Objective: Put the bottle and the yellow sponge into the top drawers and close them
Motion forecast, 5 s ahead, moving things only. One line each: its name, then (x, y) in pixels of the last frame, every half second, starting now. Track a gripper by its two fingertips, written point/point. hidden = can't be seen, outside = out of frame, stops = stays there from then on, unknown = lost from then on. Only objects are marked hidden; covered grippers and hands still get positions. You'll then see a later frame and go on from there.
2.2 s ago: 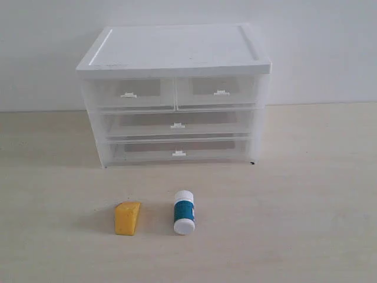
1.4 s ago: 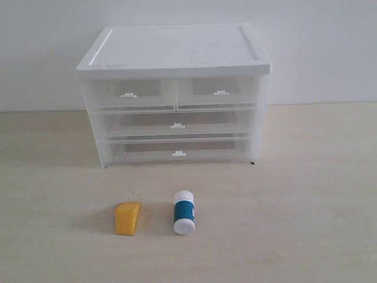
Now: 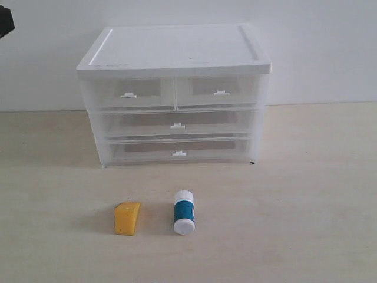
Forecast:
robot's left gripper: (10, 14)/(13, 16) outside (56, 62)/(57, 65) (101, 101)/(102, 104) (98, 92)/(100, 93) (102, 93)/(104, 94) (108, 96)/(110, 97) stops
robot's right gripper: outside outside outside outside outside outside outside outside outside outside (346, 19)/(347, 19)

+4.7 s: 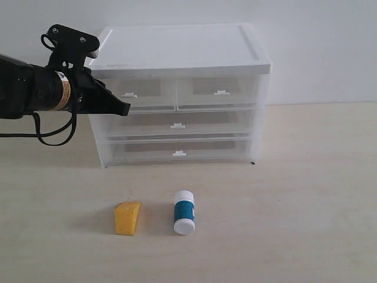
robot's right gripper: outside outside outside outside (226, 33)/(226, 33) (250, 75)/(250, 75) (252, 75)/(252, 74) (250, 80)/(250, 79) (185, 84)/(185, 83) (151, 92)/(151, 91) (189, 60)/(189, 60)

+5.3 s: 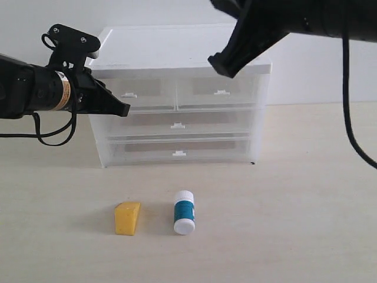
robot's right gripper: outside outside outside (255, 45)/(260, 32) (234, 73)/(236, 50) (232, 84)/(234, 65) (233, 88)/(236, 70) (227, 107)/(231, 90) (228, 102)/(231, 86) (226, 92)/(230, 76) (229, 105)/(232, 89)

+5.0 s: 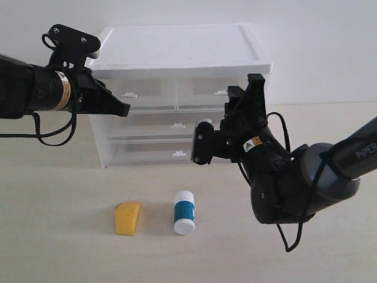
robot's right gripper: (229, 105)/(232, 89) (221, 106)/(224, 90) (218, 100)/(221, 85) (222, 105)/(225, 90) (223, 104)/(225, 89) (221, 97)/(224, 81) (222, 96)/(224, 83) (223, 97)/(224, 83) (223, 98)/(224, 84) (222, 98)/(223, 84) (219, 93)/(219, 92)

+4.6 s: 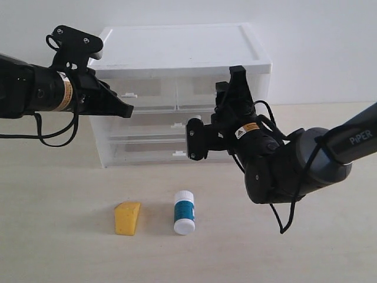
small clear plastic drawer: (215, 84) (215, 84) (215, 84) (215, 84) (216, 84) (218, 85) (219, 87) (222, 92) (222, 98) (221, 102) (222, 106)
robot's right gripper: (221, 99)/(221, 84) (219, 93)/(219, 92) (220, 96)/(221, 82) (224, 95)/(224, 85) (227, 96)/(227, 86) (228, 91)/(228, 91) (229, 95)/(229, 95) (226, 100)/(226, 99) (226, 110)/(226, 110) (224, 116)/(224, 115) (225, 119)/(225, 119)

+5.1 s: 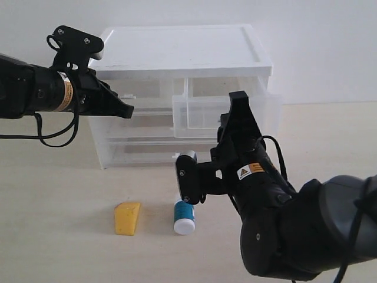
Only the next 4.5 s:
small clear plastic drawer: (223, 106) (228, 110) (226, 111) (226, 113) (225, 117) stops
robot's right gripper: (227, 120)/(227, 119) (233, 125)/(233, 125) (230, 127)/(230, 127) (235, 140)/(241, 114) (219, 158)/(233, 133) (229, 185)/(252, 166) (214, 225)/(242, 210) (174, 218)/(203, 210) (164, 212)/(193, 206) (177, 210)/(204, 204)

